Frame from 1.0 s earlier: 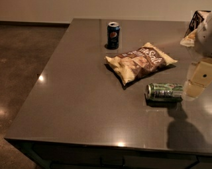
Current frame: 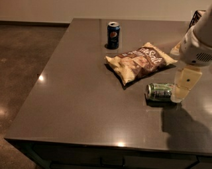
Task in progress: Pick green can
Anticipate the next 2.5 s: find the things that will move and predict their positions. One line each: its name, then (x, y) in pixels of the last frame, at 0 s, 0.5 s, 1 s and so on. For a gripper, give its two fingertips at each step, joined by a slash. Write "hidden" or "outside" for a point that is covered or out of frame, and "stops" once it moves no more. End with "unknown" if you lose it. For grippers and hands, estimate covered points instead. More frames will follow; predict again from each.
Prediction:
green can: (165, 92) (165, 92) (165, 92) (165, 91) (166, 88) (167, 73)
robot gripper: (176, 101)/(173, 53) (171, 107)/(165, 65) (166, 112)/(160, 76) (163, 105)/(160, 81) (162, 100)/(160, 77) (165, 85)/(161, 61)

